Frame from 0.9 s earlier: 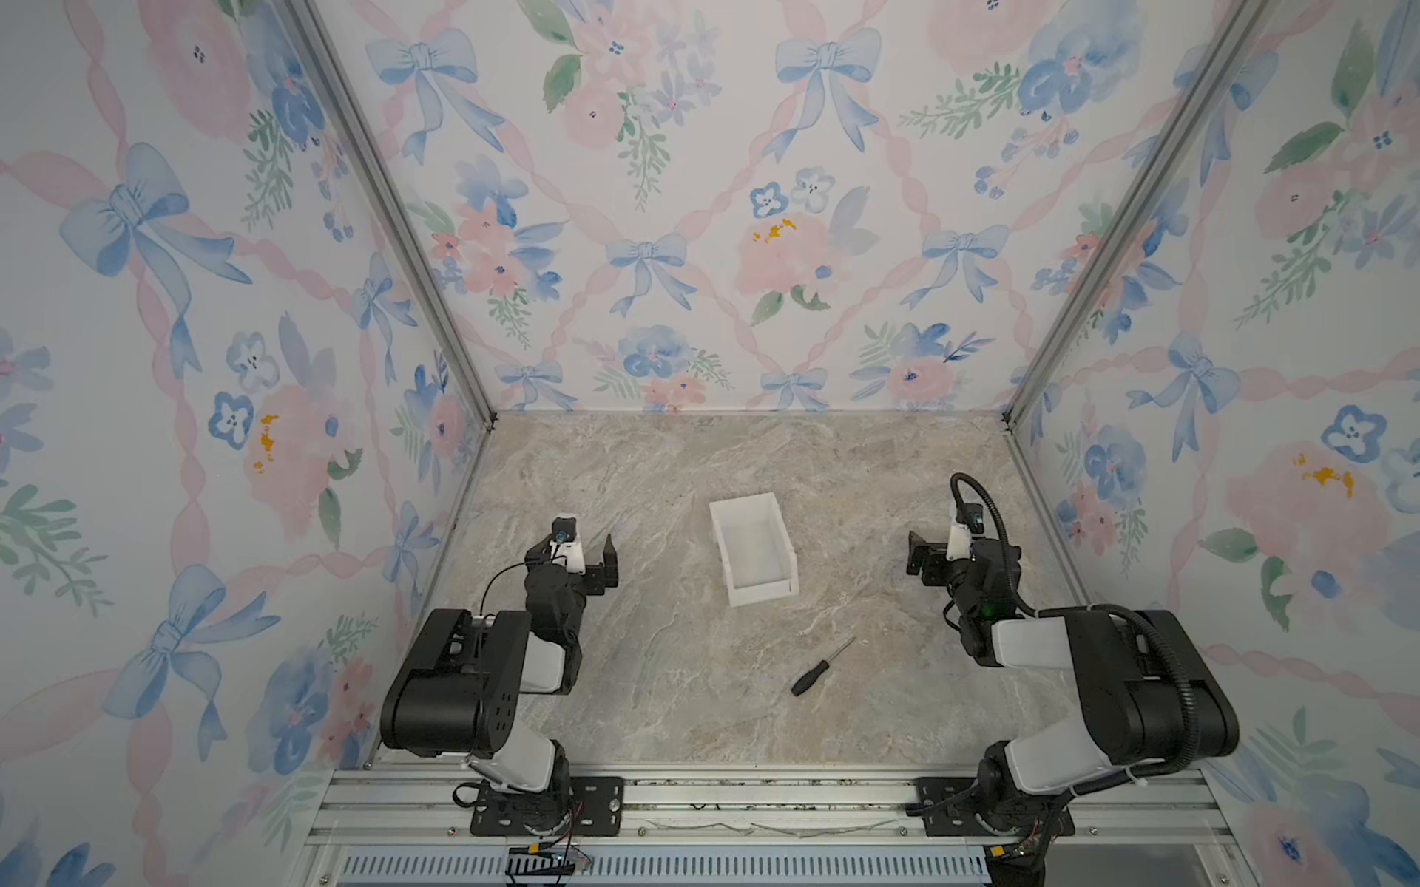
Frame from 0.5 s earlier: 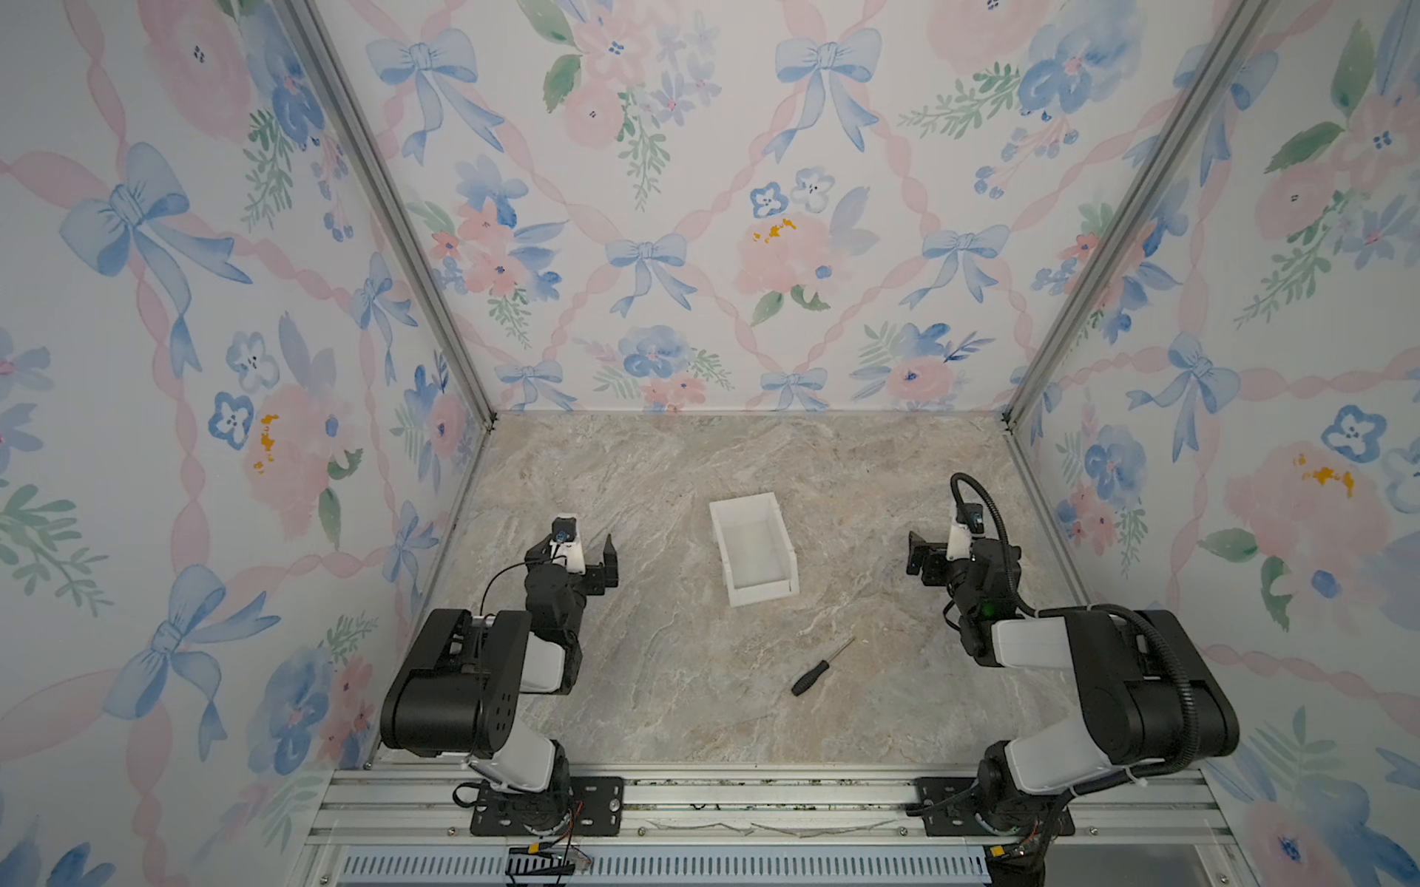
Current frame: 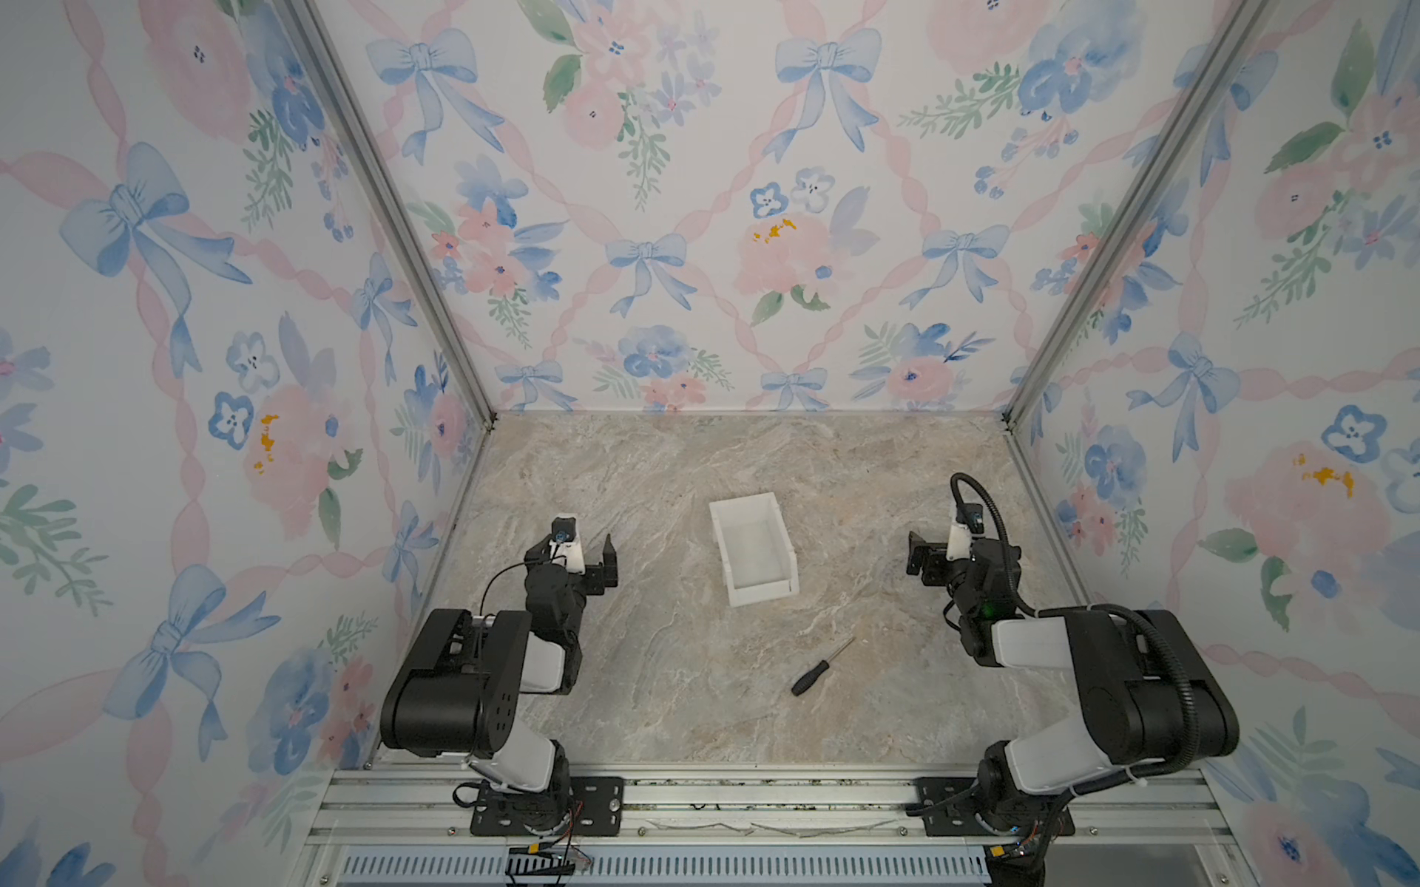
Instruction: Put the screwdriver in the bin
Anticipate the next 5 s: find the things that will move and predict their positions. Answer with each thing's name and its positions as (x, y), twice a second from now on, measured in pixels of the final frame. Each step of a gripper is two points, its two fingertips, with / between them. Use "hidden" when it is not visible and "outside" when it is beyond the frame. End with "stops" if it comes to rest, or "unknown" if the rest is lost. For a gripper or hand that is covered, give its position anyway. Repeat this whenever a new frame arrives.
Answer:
left gripper: (553, 534)/(610, 534) (568, 520)/(621, 521) (583, 506)/(632, 508) (596, 511)/(643, 519) (609, 522)/(653, 536) (615, 524)/(658, 542) (615, 521)/(659, 539) (615, 520)/(659, 537) stops
right gripper: (912, 532)/(967, 534) (884, 548)/(937, 550) (855, 564)/(907, 565) (829, 607)/(875, 614) (803, 657)/(843, 673) (795, 675)/(828, 695) (799, 672)/(825, 692) (804, 673)/(821, 687) (808, 674)/(821, 685) (808, 651)/(821, 659) (804, 611)/(817, 614)

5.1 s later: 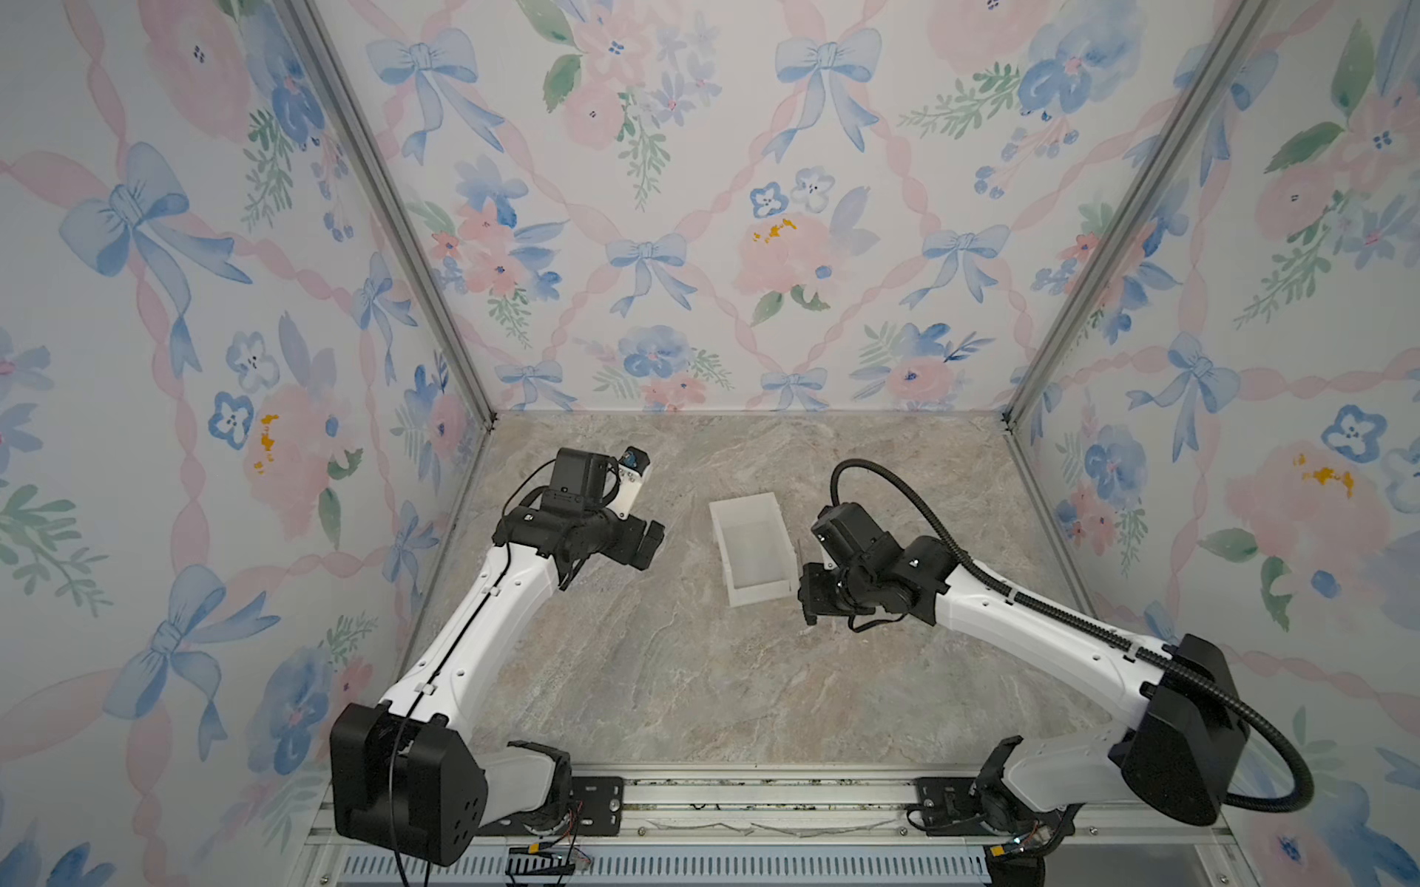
left gripper: (621, 510)/(663, 528) (620, 510)/(662, 528) (619, 510)/(661, 528) (619, 510)/(661, 528) (619, 510)/(661, 528) (619, 510)/(661, 528) (621, 510)/(663, 528) (584, 519)/(632, 524) (553, 539)/(607, 538) (530, 552)/(589, 545) (528, 542)/(588, 537)
right gripper: (803, 603)/(816, 605) (777, 586)/(791, 586) (755, 571)/(769, 569) (750, 567)/(763, 565) (746, 565)/(764, 562) (740, 552)/(774, 548) (776, 509)/(821, 508) (883, 517)/(931, 520) (944, 553)/(991, 564) (934, 549)/(987, 556) (920, 529)/(975, 534)

